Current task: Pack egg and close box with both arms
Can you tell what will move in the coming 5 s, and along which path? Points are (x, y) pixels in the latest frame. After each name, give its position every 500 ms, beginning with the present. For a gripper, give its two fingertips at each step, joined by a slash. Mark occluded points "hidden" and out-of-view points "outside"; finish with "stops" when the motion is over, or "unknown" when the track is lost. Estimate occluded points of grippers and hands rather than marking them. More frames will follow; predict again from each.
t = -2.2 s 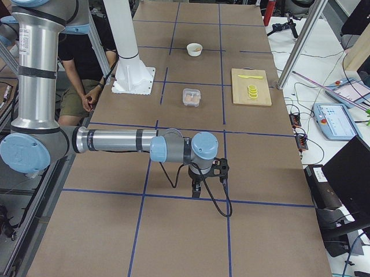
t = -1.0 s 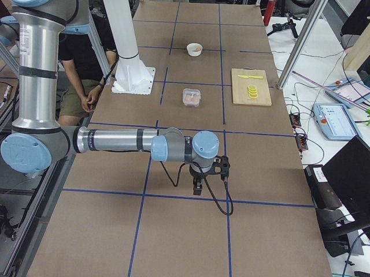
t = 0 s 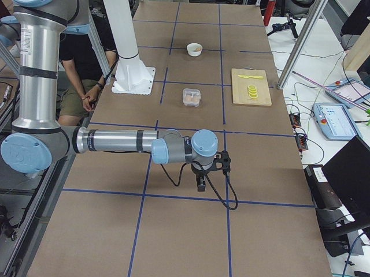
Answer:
robot's left gripper: outside/(208, 0) outside/(209, 2) (212, 9)/(208, 12) (206, 20)/(207, 23) (202, 31)/(205, 33) (196, 41)/(202, 43) (194, 45)/(201, 46) (192, 47)/(200, 48) (193, 50)/(200, 51) stops

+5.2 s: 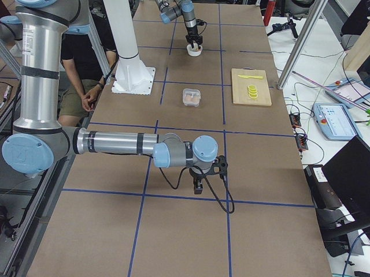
brown egg: (196, 50) (196, 50) (196, 50) (195, 49) (195, 49) (195, 48) (194, 48) (194, 57) (193, 66) (191, 76) (189, 86)
robot's left gripper: (192, 50)/(198, 51) (192, 50)/(198, 51) (193, 51)/(198, 52) (193, 51)/(197, 52) (193, 51)/(197, 52) (192, 51)/(197, 51) (191, 47)/(195, 48) (194, 51)/(198, 53) (191, 68)/(192, 70) (191, 83)/(191, 85) (188, 90)/(188, 92)

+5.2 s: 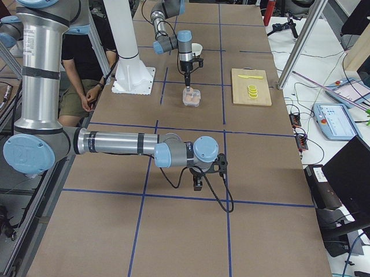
robot's left gripper: (188, 90)/(188, 93) (189, 88)/(189, 91) (196, 80)/(195, 83) (204, 63)/(203, 66) (213, 53)/(211, 56) (216, 46)/(214, 50) (219, 28)/(216, 31) (222, 3)/(218, 7) outside outside outside
robot's right gripper: (195, 166)/(196, 185) (195, 161)/(196, 180) (197, 150)/(198, 167) (199, 120)/(196, 134) (196, 85)/(192, 98) (199, 68)/(194, 81) (210, 77)/(204, 91) (209, 109)/(207, 126) (203, 143)/(203, 162) (198, 158)/(200, 177) (202, 163)/(203, 183)

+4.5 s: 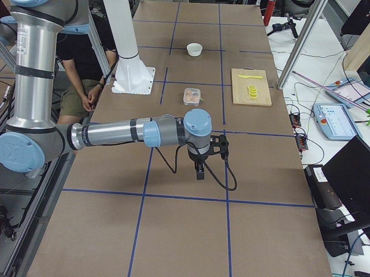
robot's right gripper: (198, 158)/(200, 177) (202, 163)/(203, 183) (199, 166)/(200, 185) (194, 172)/(194, 192) (193, 175)/(193, 195) (193, 176)/(192, 195) (192, 176)/(191, 196) (192, 177)/(191, 197) (192, 175)/(191, 195) stops

